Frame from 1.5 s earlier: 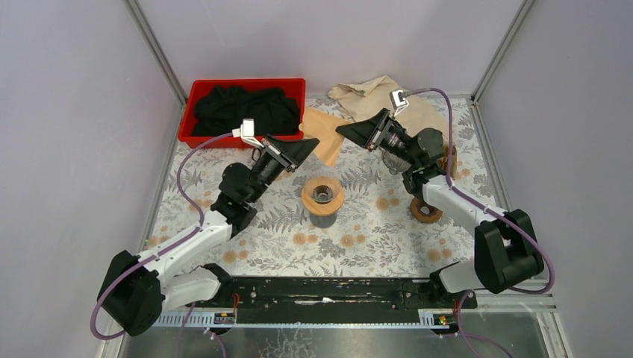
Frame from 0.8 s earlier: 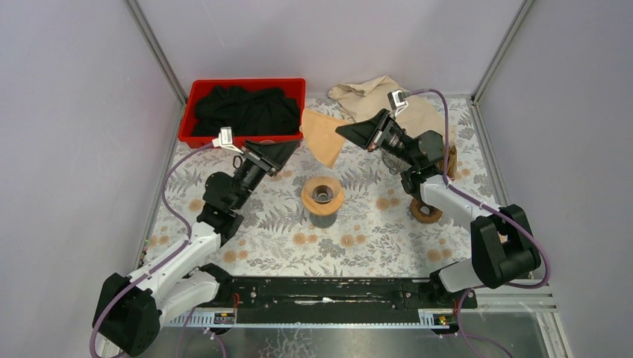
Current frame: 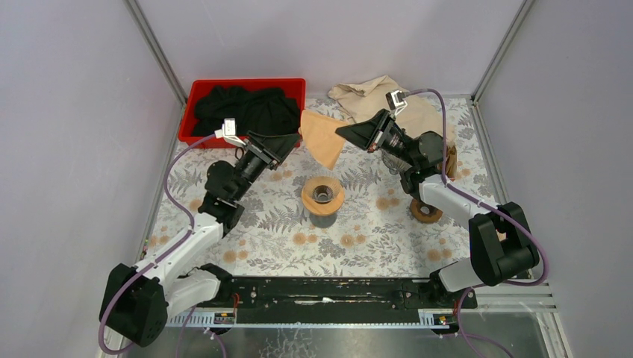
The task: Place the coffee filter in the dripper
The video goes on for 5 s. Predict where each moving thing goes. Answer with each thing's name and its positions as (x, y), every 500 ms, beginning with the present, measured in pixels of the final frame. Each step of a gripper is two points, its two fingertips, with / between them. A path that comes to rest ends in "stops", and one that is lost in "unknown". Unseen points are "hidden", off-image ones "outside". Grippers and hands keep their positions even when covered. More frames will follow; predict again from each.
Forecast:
brown paper coffee filter: (323, 136) (323, 136) (322, 136) (322, 136) (322, 137) (322, 137) (320, 139) (310, 137) (297, 132) (296, 135) (304, 139)
robot's left gripper: (296, 137)/(298, 132) (298, 136)/(300, 132) (291, 133)/(292, 129) (295, 134)/(297, 130) (299, 135)/(301, 131) (307, 135)/(307, 134) (310, 139)/(310, 139) (300, 138)/(300, 138) (290, 128)/(290, 128) (297, 134)/(297, 134) (302, 136)/(302, 136)
robot's right gripper: (337, 129)/(337, 129) (337, 130)/(337, 130) (337, 131)/(337, 131) (337, 131)/(337, 131) (337, 131)/(337, 131) (336, 131)/(336, 131) (336, 131)/(336, 131) (334, 136)/(334, 138) (333, 141)/(341, 140) (312, 146)/(326, 139) (303, 147)/(319, 140)

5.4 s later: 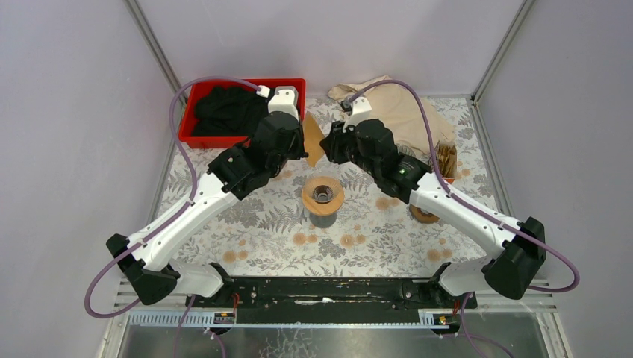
brown paper coffee filter: (313, 139) (315, 139) (317, 141) (319, 149) (321, 159) (322, 171) (322, 177) (322, 180) (322, 182) stops
robot's left gripper: (302, 137)/(302, 137) (300, 138)/(300, 138) (297, 143)/(297, 143) (297, 147)/(297, 147) (307, 160)/(307, 160) (304, 176)/(304, 176) (304, 181)/(304, 181) (304, 186)/(304, 186) (298, 187)/(309, 188) (295, 186)/(314, 188) (295, 192)/(314, 194)
robot's right gripper: (322, 142)/(327, 140) (328, 137)/(328, 137) (334, 138)/(334, 138) (342, 143)/(342, 143) (340, 156)/(340, 156) (342, 165)/(342, 165) (341, 176)/(341, 176) (339, 177)/(339, 177) (337, 180)/(342, 177) (332, 181)/(343, 174) (333, 188)/(345, 180)

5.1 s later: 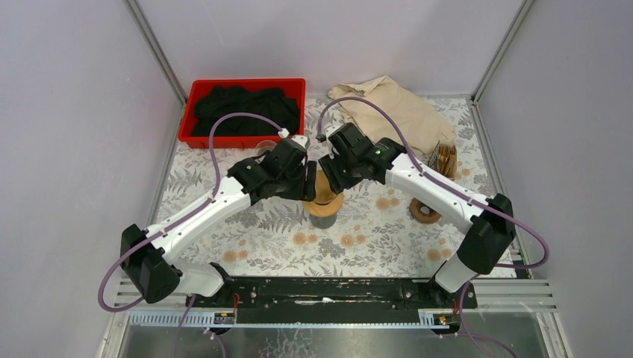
robot's left gripper: (295, 192)/(314, 194) (293, 190)/(314, 192) (291, 181)/(314, 182) (290, 179)/(312, 180) (290, 181)/(311, 182) (290, 181)/(312, 182) (291, 182)/(313, 184) (290, 180)/(313, 182) (291, 179)/(314, 181) (291, 188)/(313, 190) (291, 189)/(313, 191)

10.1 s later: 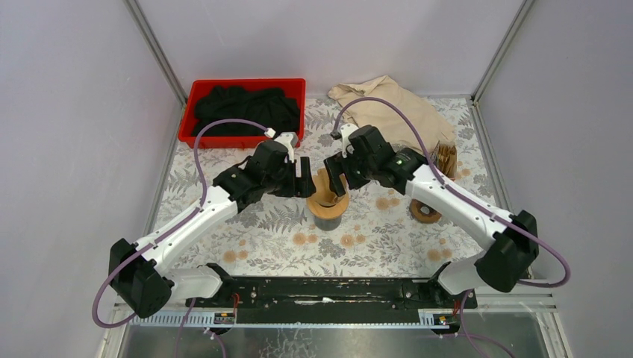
robot's left gripper: (292, 187)/(315, 188) (291, 181)/(316, 182) (299, 175)/(324, 176) (297, 175)/(322, 176) stops
robot's right gripper: (331, 187)/(352, 175) (332, 185)/(354, 173) (333, 188)/(354, 175) (338, 191)/(359, 178) (340, 197)/(360, 183) (338, 195)/(358, 180) (338, 198)/(358, 183) (333, 186)/(355, 173) (340, 195)/(361, 182) stops

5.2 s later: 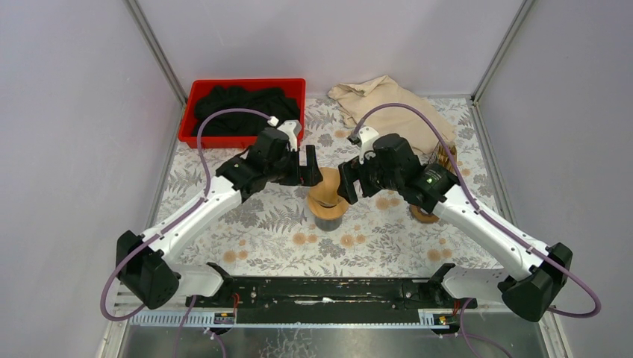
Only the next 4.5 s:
robot's left gripper: (296, 176)/(321, 177) (295, 172)/(319, 173) (281, 193)/(303, 194) (290, 204)/(306, 203) (305, 205)/(313, 204) (310, 199)/(316, 198) (291, 194)/(308, 191) (287, 159)/(311, 159) (298, 166)/(322, 168) (291, 170)/(315, 172)
robot's right gripper: (339, 191)/(360, 177) (339, 190)/(360, 175) (346, 202)/(365, 187) (344, 213)/(359, 199) (339, 214)/(352, 202) (336, 209)/(349, 197) (343, 206)/(359, 191) (339, 173)/(362, 159) (335, 182)/(357, 169) (339, 190)/(361, 176)

